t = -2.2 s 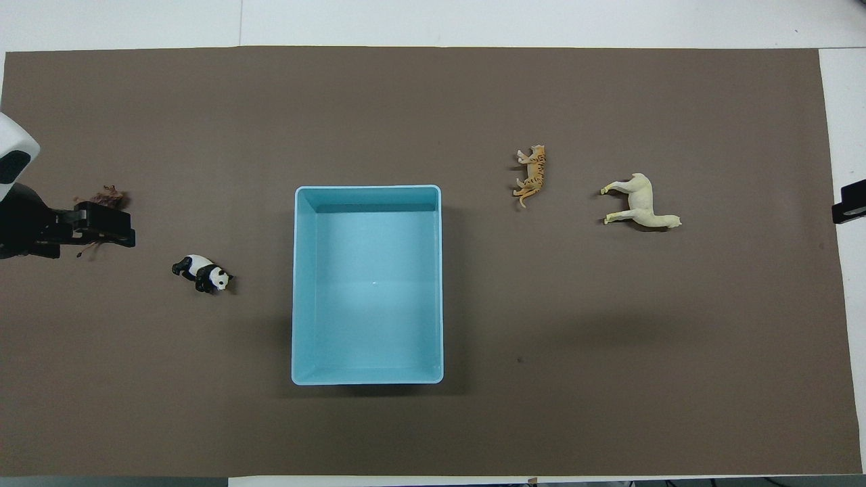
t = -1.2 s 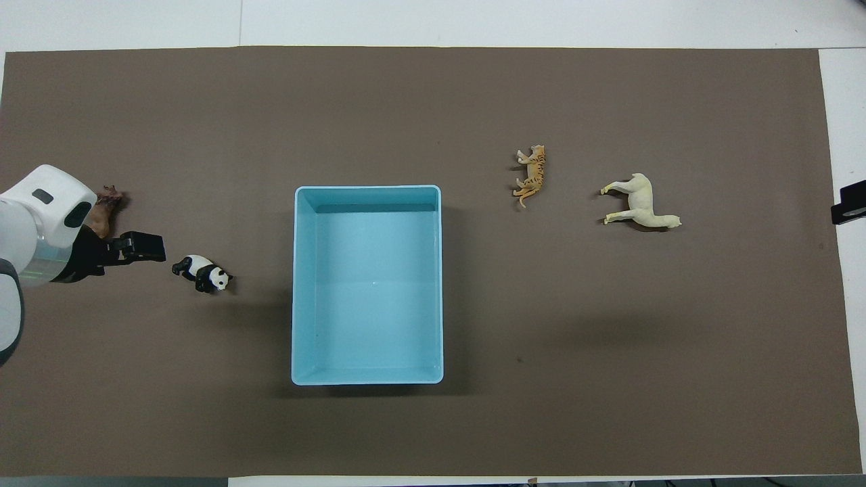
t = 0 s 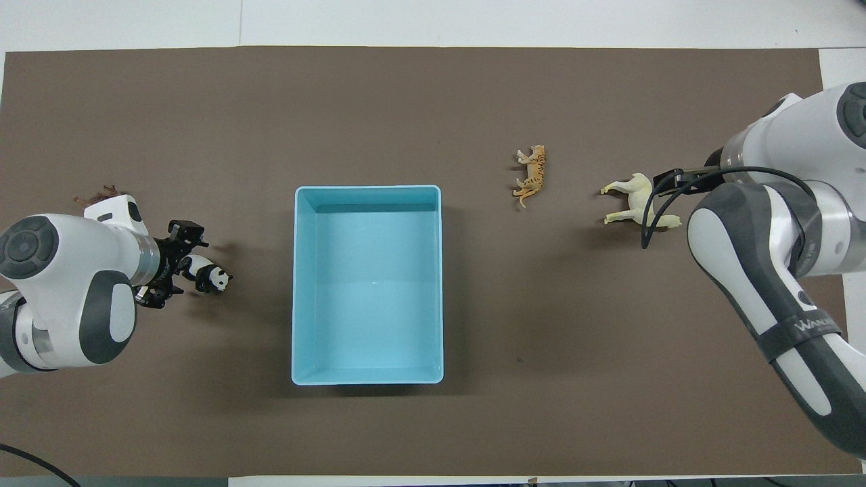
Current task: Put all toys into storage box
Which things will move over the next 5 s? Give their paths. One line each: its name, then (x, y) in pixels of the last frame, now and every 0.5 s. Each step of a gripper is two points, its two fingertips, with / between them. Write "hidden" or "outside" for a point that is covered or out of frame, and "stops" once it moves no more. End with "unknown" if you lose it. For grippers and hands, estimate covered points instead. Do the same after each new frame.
black and white toy panda: (202, 273) (202, 273) (212, 253) (294, 258) hidden hidden hidden hidden hidden (336, 291) (336, 291)
cream toy horse: (639, 203) (639, 203) (638, 203) (635, 205) hidden hidden hidden hidden hidden (409, 239) (409, 239)
robot's left gripper: (205, 246)/(182, 288) (205, 254)/(192, 276) (183, 226)/(170, 245) (333, 243)/(319, 260) (316, 237)/(273, 271) (255, 227)/(204, 254) (255, 227)/(204, 254) (207, 225)/(151, 243) (207, 225)/(151, 243) (200, 226)/(141, 239) (137, 219)/(75, 230)
robot's right gripper: (702, 182)/(648, 186) (658, 191)/(611, 199) (652, 194)/(608, 207) (647, 202)/(616, 212) (640, 196)/(620, 203) (545, 187)/(519, 190) (381, 256)/(355, 258) (408, 255)/(353, 256) (508, 183)/(453, 172) (577, 160)/(525, 149) (569, 174)/(523, 164)

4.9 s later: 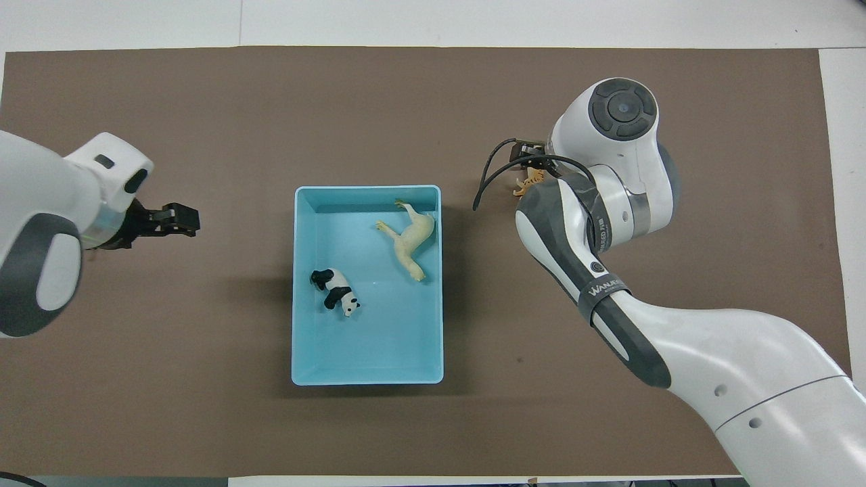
brown toy lion: hidden (101, 216) (101, 216) (101, 216) (100, 216) (103, 211) (162, 211) (284, 254) (348, 269) (378, 273) hidden
robot's left gripper: (176, 224)/(116, 236) (103, 207)/(40, 214) (80, 203)/(24, 203) (110, 212)/(60, 210) (117, 218)/(79, 216) (107, 207)/(98, 208) (191, 215)/(181, 218) (342, 278)/(333, 283) (308, 249)/(261, 280) (145, 248)/(77, 266) (113, 223)/(43, 233)
robot's right gripper: (571, 174)/(524, 164) (562, 170)/(517, 160) (553, 171)/(509, 162) (537, 179)/(496, 170) (519, 174)/(512, 172) (527, 170)/(523, 169) (558, 149)/(553, 148) (562, 149)/(557, 148) (559, 149)/(554, 149) (469, 183)/(465, 183) (375, 245)/(367, 244)

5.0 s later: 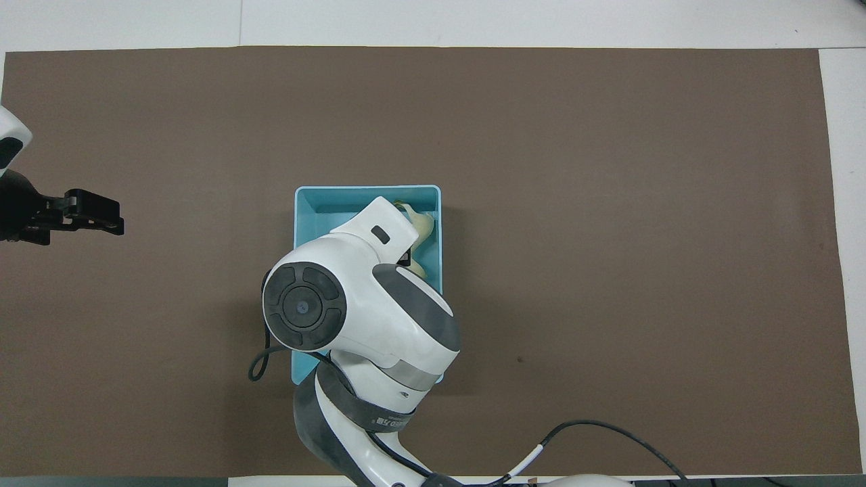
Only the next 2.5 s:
robot's left gripper: (114, 223)/(44, 232) (112, 214)/(43, 221) (121, 211)/(52, 216) (121, 210)/(52, 215) (117, 206)/(47, 212) (115, 204)/(44, 210)
robot's right gripper: (375, 246)/(367, 246) (400, 260)/(350, 257) (446, 224)/(387, 216) (586, 147)/(521, 148) (757, 127)/(688, 123) outside/(798, 181)

